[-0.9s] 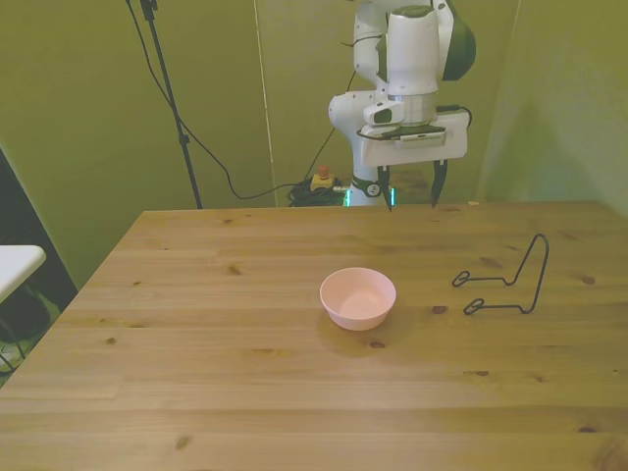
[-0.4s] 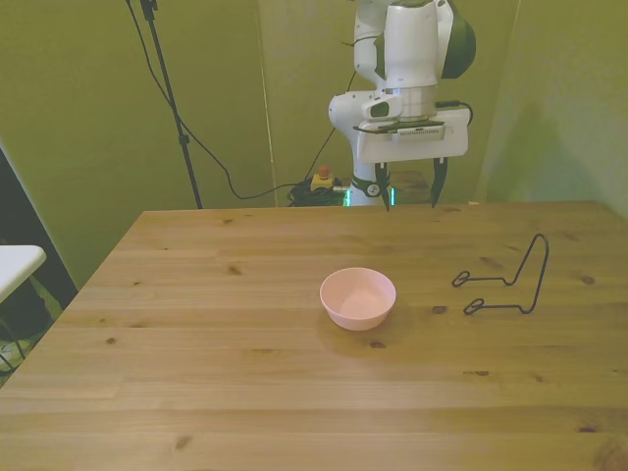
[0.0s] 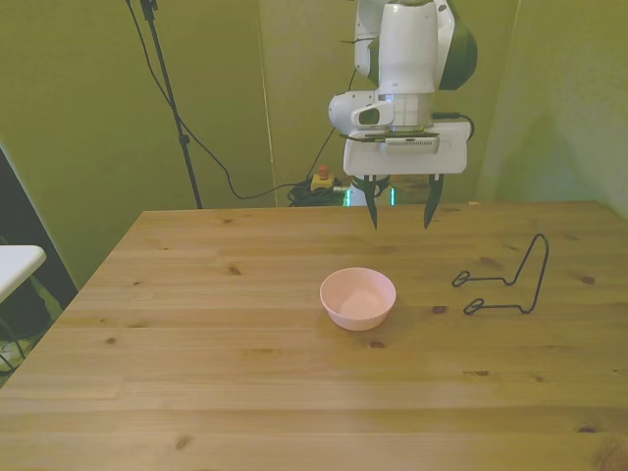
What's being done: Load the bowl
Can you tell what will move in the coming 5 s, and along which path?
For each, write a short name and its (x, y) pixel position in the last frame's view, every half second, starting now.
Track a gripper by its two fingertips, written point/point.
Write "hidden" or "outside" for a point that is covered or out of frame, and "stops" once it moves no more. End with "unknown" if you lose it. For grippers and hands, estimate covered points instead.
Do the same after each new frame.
pink bowl: (358, 298) (358, 298) (358, 298) (358, 298) (358, 298) (380, 288) (416, 270) (452, 252) (478, 242) (500, 244) (508, 255)
gripper: (377, 224)/(423, 224) (371, 269)/(421, 272) (373, 297)/(421, 301) (374, 305)/(421, 310) (381, 306)/(410, 309) (391, 306)/(398, 306) (434, 277)/(434, 277) (482, 237)/(482, 237) (507, 216)/(507, 216) (519, 218)/(519, 218) (528, 230)/(528, 230)

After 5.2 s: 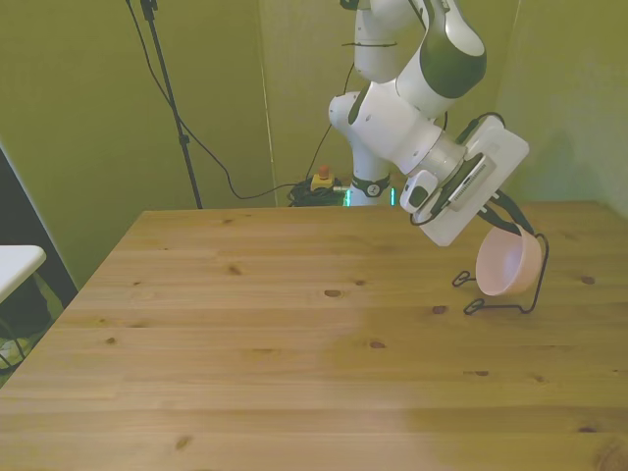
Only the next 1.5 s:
gripper: (527, 235)/(527, 235) (522, 242)/(522, 242) (522, 245)/(522, 245) (513, 242)/(526, 228)

